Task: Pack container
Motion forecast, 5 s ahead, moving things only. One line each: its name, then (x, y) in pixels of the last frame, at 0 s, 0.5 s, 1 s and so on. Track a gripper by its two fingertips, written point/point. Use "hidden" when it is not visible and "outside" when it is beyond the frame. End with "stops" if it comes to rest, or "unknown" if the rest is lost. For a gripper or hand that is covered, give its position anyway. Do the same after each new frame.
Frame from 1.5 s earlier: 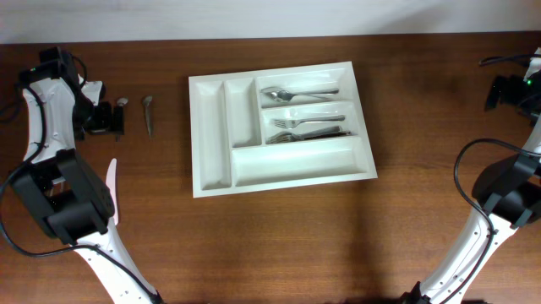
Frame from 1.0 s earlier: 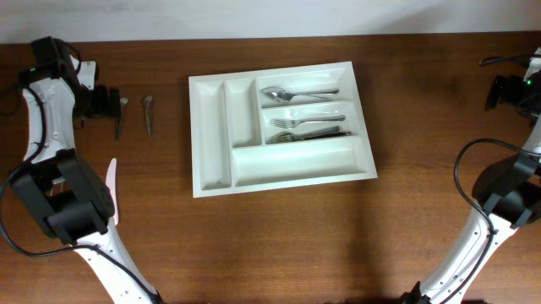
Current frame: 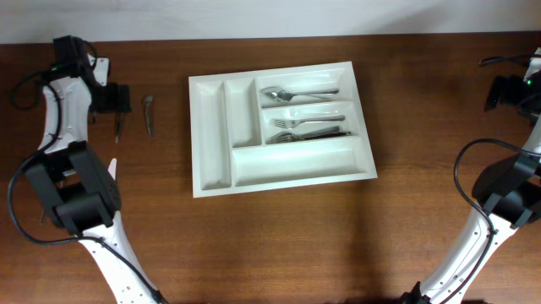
small metal spoon: (120, 117) (120, 117) (120, 117) (120, 117) (120, 117) (120, 117) (121, 119) (112, 108) hidden (208, 116) (212, 120)
robot's left gripper: (86, 109)/(125, 107) (105, 119)/(141, 118) (106, 118)/(142, 117) (106, 119)/(141, 116) (113, 116)/(133, 114) (119, 114)/(128, 113) (122, 114)/(124, 114) (115, 100)/(115, 100) (135, 111)/(135, 111) (206, 110)/(206, 110) (211, 108)/(211, 108)

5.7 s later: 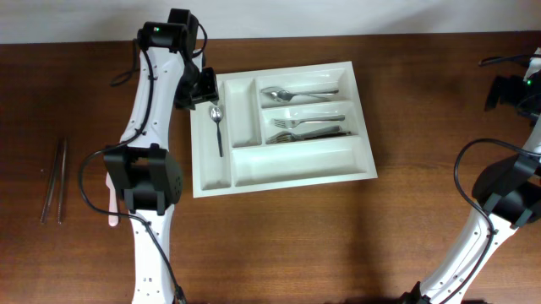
robot's left gripper: (195, 108)/(216, 103) (143, 109)/(170, 99) (125, 101)/(156, 93) (136, 119)/(165, 113) (136, 112)/(164, 105) (138, 115)/(166, 109) (141, 114)/(169, 106) (144, 113)/(157, 109) (150, 111)/(151, 111) (150, 118)/(150, 118) (168, 94)/(168, 94)

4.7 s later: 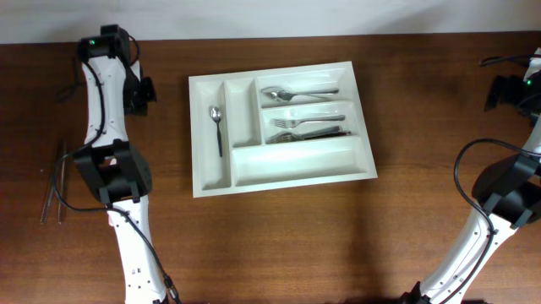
small metal spoon: (143, 108) hidden (212, 111) (212, 118) (217, 131) stops
robot's left gripper: (146, 112)/(146, 112) (195, 93)/(195, 93) (217, 102)/(217, 102) (215, 113)/(216, 113) (203, 114)/(216, 111) (125, 99)/(158, 89) (57, 141)/(102, 123) (11, 174)/(58, 157) (20, 160)/(64, 158) (44, 178)/(82, 176) (39, 176)/(79, 172)

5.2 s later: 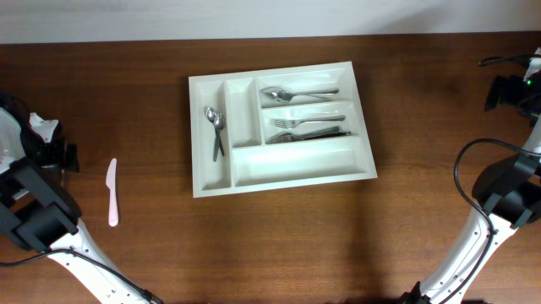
long metal tongs: (56, 181) (56, 181) (56, 181) (56, 181) (56, 181) (57, 181) (56, 169) (76, 114) (203, 95) (288, 120) (295, 142)
robot's left gripper: (39, 175)/(78, 171) (42, 173)/(81, 168) (42, 168)/(81, 164) (45, 165)/(83, 161) (45, 165)/(83, 161) (62, 164)/(67, 163) (66, 167)/(70, 167) (73, 87)/(78, 88) (223, 79)/(226, 83) (312, 117)/(314, 122) (303, 139)/(305, 143)

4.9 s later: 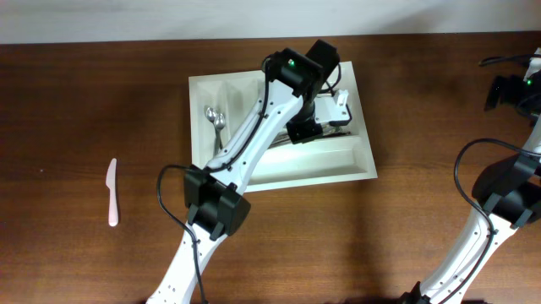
long metal tongs: (296, 139) (290, 154) (287, 159) stops
robot's left gripper: (304, 136)/(306, 141) (306, 148)/(308, 152) (304, 156)/(305, 160) (304, 154)/(305, 158) (304, 147)/(307, 162) (306, 107)/(315, 132) (189, 59)/(224, 74) (109, 72)/(162, 80) (69, 182)/(118, 168) (79, 186)/(123, 173) (102, 199)/(142, 190)

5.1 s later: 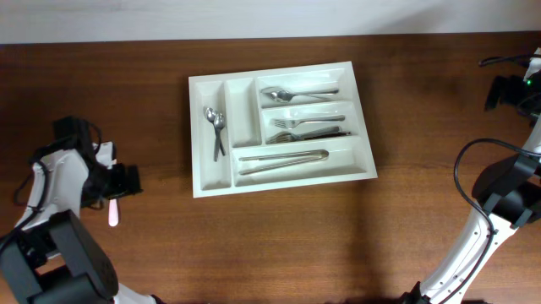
pale pink plastic knife: (112, 192) (112, 192) (112, 192) (112, 192) (112, 192) (112, 192) (113, 192) (113, 192) (113, 192) (118, 174) (128, 139)
robot's left gripper: (98, 202)/(138, 192) (91, 209)/(129, 198) (93, 204)/(131, 197) (94, 203)/(133, 197) (94, 206)/(133, 200) (95, 204)/(134, 199) (96, 201)/(134, 195) (106, 198)/(125, 195) (114, 196)/(116, 196) (116, 193)/(118, 193) (145, 128)/(148, 127)

